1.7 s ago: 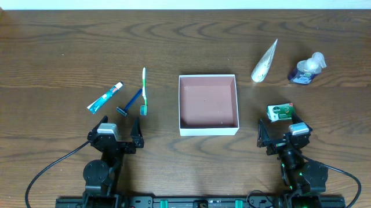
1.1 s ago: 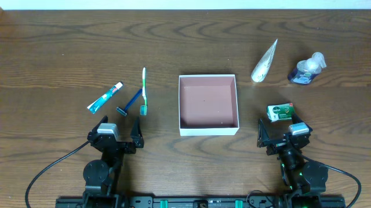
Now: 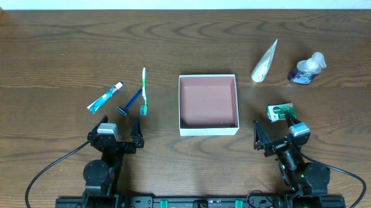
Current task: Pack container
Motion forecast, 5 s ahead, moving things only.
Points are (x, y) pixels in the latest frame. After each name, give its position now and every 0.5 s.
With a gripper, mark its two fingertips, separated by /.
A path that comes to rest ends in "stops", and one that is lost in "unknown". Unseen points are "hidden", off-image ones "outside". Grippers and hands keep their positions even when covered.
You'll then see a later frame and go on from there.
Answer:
white tapered cream tube: (264, 62) (264, 62) (264, 62) (264, 62) (265, 63) (266, 64) (241, 69) (215, 75) (194, 79) (191, 79) (188, 78)
robot's right gripper: (256, 121)/(285, 112) (266, 89)/(300, 78) (257, 71)/(282, 67) (271, 52)/(297, 55) (266, 49)/(282, 51) (273, 51)/(274, 51) (285, 42)/(285, 42) (230, 55)/(230, 55) (196, 68)/(196, 68) (195, 66)/(195, 66) (190, 68)/(192, 67)

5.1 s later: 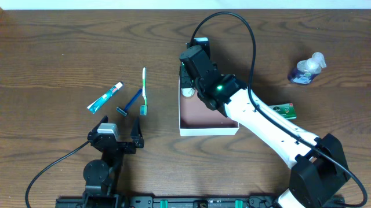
pump bottle with blue label: (307, 70) (307, 70) (307, 70) (307, 70) (307, 70) (305, 70) (305, 74) (272, 70) (240, 66) (225, 74) (211, 81)
robot's right gripper: (185, 67)/(196, 66) (178, 67)/(195, 66) (221, 40)/(246, 41) (305, 41)/(338, 50) (300, 50)/(329, 54) (300, 55)/(319, 57) (306, 59)/(313, 59) (301, 52)/(305, 53) (243, 45)/(247, 43) (213, 61)/(216, 59) (210, 69)/(213, 68)

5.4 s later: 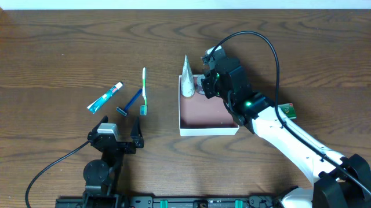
green and white soap bar: (281, 112) (281, 112) (281, 112) (281, 112) (281, 112) (281, 112) (281, 111) (279, 107) (277, 102) (274, 100) (263, 94)
robot's right gripper: (205, 70)/(209, 68) (204, 72)/(207, 70) (197, 72)/(211, 65) (213, 60)/(236, 52) (287, 98)/(316, 112) (286, 99)/(306, 120) (276, 98)/(292, 118) (281, 102)/(290, 112) (272, 93)/(285, 102) (270, 99)/(278, 105) (260, 94)/(267, 98)

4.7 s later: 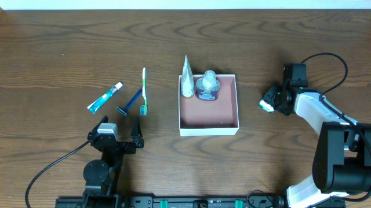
green and white soap bar: (272, 99) (257, 91) (245, 79) (230, 86) (226, 93) (224, 96) stops
robot's left gripper: (110, 112)/(141, 116) (110, 112)/(141, 116) (110, 112)/(141, 116) (110, 112)/(141, 116) (110, 112)/(141, 116) (110, 112)/(141, 116) (110, 112)/(141, 116) (110, 112)/(141, 116) (109, 110)/(139, 110) (99, 76)/(131, 74) (91, 77)/(121, 78)
robot's right gripper: (268, 98)/(274, 102) (255, 88)/(262, 92) (240, 77)/(248, 78) (226, 85)/(234, 85) (222, 83)/(237, 83) (221, 82)/(238, 81) (280, 67)/(305, 79) (306, 68)/(330, 86) stops

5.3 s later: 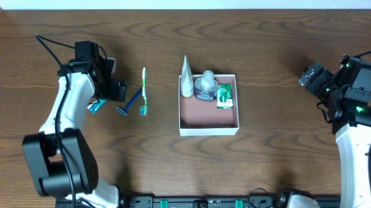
teal toothpaste tube: (105, 98) (105, 98) (105, 98) (107, 97) (135, 99) (169, 102) (203, 105) (207, 113) (212, 121) stops
robot's left gripper: (99, 82)/(125, 86) (92, 85)/(119, 88) (99, 88)/(119, 90) (110, 88)/(112, 88) (111, 75)/(113, 75) (176, 70)/(177, 71) (212, 97)/(213, 98) (214, 106)/(214, 107) (221, 110)/(220, 117) (222, 99)/(223, 120) (159, 70)/(182, 92)

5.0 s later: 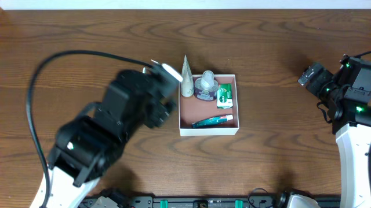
blue razor: hidden (129, 103) (129, 103) (129, 103) (129, 103) (129, 103) (129, 103) (130, 103) (131, 101) (135, 93) hidden
robot's left gripper: (159, 70)/(182, 92) (116, 66)/(140, 70) (123, 88)/(143, 93) (127, 92)/(144, 99) (125, 87)/(141, 93) (129, 84)/(145, 90) (130, 90)/(145, 96) (135, 92)/(140, 94) (137, 94)/(138, 95) (151, 73)/(151, 73) (213, 98)/(214, 100)

